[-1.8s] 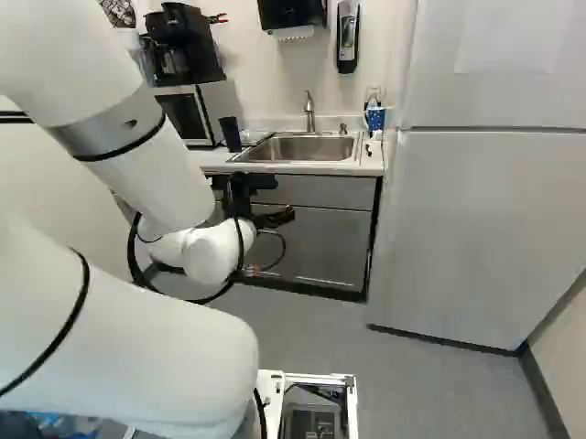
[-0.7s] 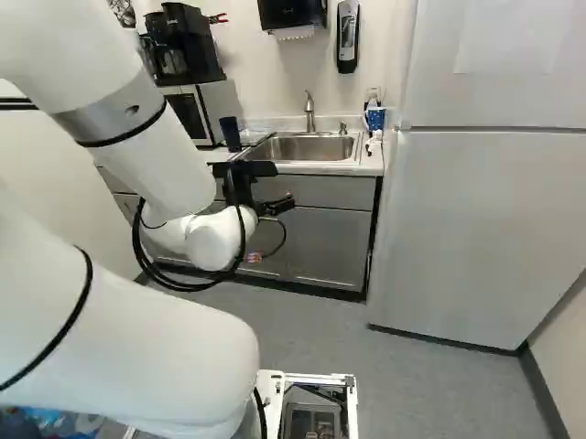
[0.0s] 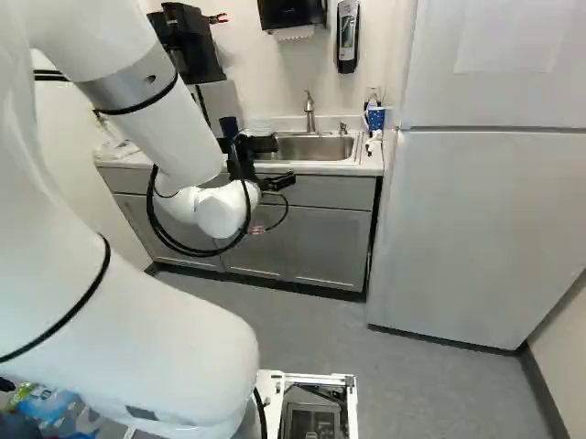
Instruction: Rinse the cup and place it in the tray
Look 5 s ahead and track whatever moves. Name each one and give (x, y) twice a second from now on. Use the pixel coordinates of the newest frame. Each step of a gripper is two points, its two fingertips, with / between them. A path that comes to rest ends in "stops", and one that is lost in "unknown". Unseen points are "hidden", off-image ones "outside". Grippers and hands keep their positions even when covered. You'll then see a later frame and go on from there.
black robot gripper: (239, 174)/(293, 175) (237, 162)/(292, 163) (233, 148)/(289, 149) (230, 136)/(286, 136) (226, 126)/(282, 126) (222, 118)/(279, 118) (219, 110)/(276, 110) (218, 103)/(276, 104) (217, 96)/(276, 97) (217, 90)/(275, 91) (216, 85)/(275, 86)

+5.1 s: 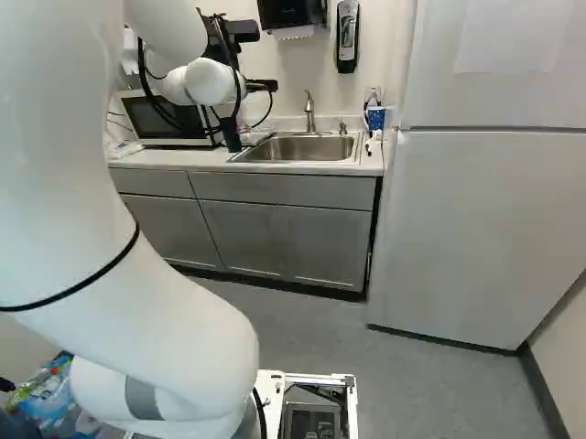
dark blue cup: (231, 134) (226, 136) (221, 137) (216, 138) (217, 140) (218, 141) (222, 143) (223, 145) (215, 148) stops
metal faucet handle: (309, 99) (305, 99) (302, 99) (299, 100) (305, 100) (311, 100) (320, 101) (327, 103) (321, 104) stops
black robot gripper: (216, 84)/(275, 85) (216, 84)/(275, 85) (216, 84)/(275, 85) (216, 84)/(275, 85) (216, 84)/(275, 85) (216, 84)/(275, 85) (216, 84)/(275, 85) (216, 84)/(275, 85) (216, 84)/(275, 85) (216, 84)/(275, 85) (229, 84)/(284, 85)

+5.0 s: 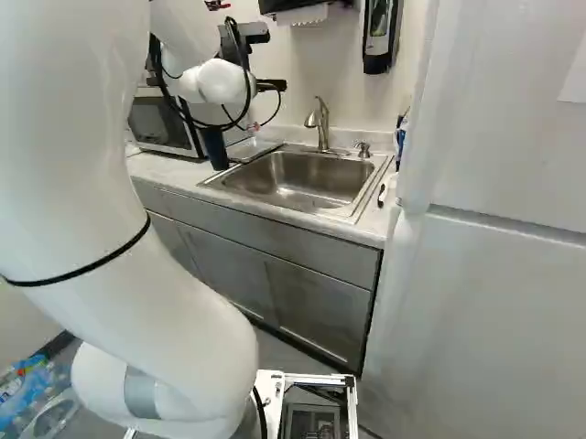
black robot gripper: (229, 84)/(284, 85) (244, 85)/(296, 86) (259, 91)/(308, 93) (271, 98)/(318, 102) (277, 97)/(320, 101) (280, 92)/(322, 95) (282, 89)/(323, 92) (281, 88)/(323, 91) (277, 89)/(321, 92) (275, 93)/(322, 97) (273, 102)/(323, 105)

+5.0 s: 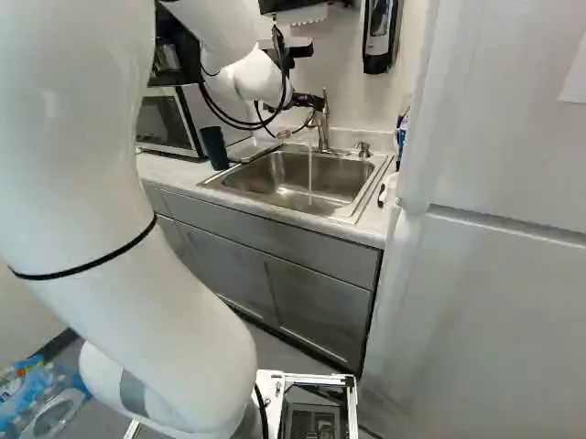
black robot gripper: (273, 102)/(323, 105) (271, 120)/(322, 123) (270, 138)/(321, 142) (262, 145)/(314, 149) (251, 144)/(302, 148) (240, 144)/(290, 148) (228, 145)/(276, 149) (219, 145)/(264, 149) (209, 143)/(252, 146) (201, 141)/(244, 144) (200, 141)/(242, 144)

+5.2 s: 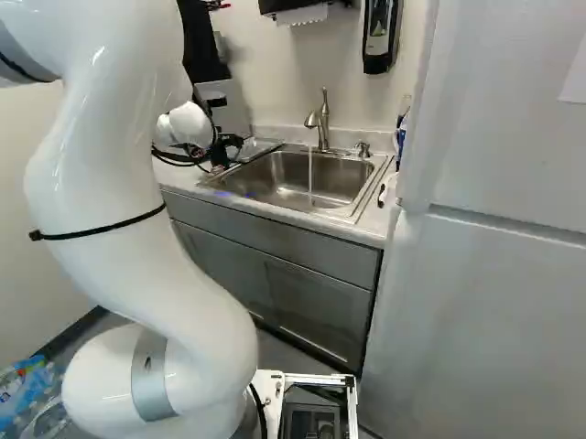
dark blue cup: (215, 148) (215, 148) (215, 148) (215, 148) (215, 148) (215, 148) (215, 148) (216, 145) (222, 138) (235, 130) (251, 124)
black robot gripper: (201, 141)/(242, 144) (200, 141)/(241, 143) (199, 141)/(239, 143) (199, 141)/(239, 143) (199, 142)/(239, 144) (199, 142)/(238, 144) (201, 142)/(232, 144) (206, 139)/(228, 141) (212, 132)/(234, 134) (224, 125)/(247, 127) (239, 119)/(264, 121)

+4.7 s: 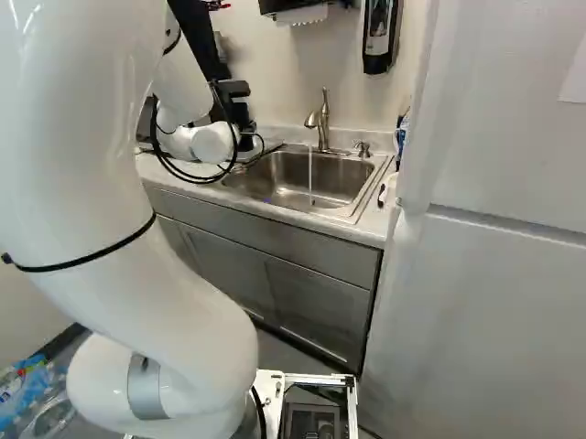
dark blue cup: (241, 127) (257, 122) (270, 127) (278, 135) (286, 146) (299, 157) (308, 162) stops
black robot gripper: (230, 122)/(254, 123) (245, 117)/(270, 119) (258, 123)/(283, 125) (267, 131)/(291, 133) (275, 142)/(298, 144) (288, 153)/(310, 155) (297, 158)/(319, 160) stops

